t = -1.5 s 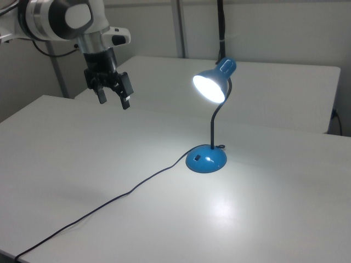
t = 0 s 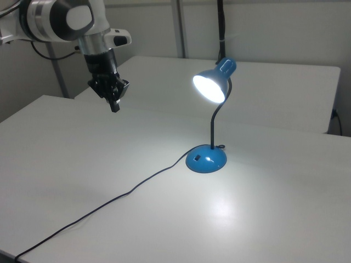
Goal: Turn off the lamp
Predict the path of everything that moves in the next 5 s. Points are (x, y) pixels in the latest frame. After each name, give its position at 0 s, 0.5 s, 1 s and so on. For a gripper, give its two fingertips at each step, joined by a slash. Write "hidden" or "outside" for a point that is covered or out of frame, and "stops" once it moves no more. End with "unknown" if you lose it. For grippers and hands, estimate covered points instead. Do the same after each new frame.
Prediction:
gripper: (117, 111)/(117, 111) (123, 117)/(123, 117) (156, 132)/(156, 132) (176, 145)/(176, 145) (187, 150)/(187, 150) (194, 156)/(194, 156) (195, 156)/(195, 156) (196, 159)/(196, 159) (196, 160)/(196, 160) (196, 160)/(196, 160) (177, 152)/(177, 152)

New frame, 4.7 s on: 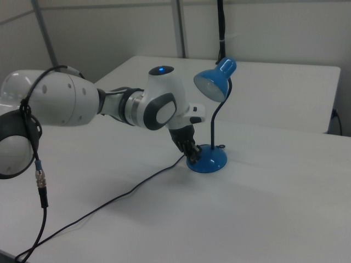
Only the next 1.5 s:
gripper: (194, 163)/(194, 163) (159, 142)/(159, 142) (117, 114)/(116, 114) (123, 114)/(107, 111)

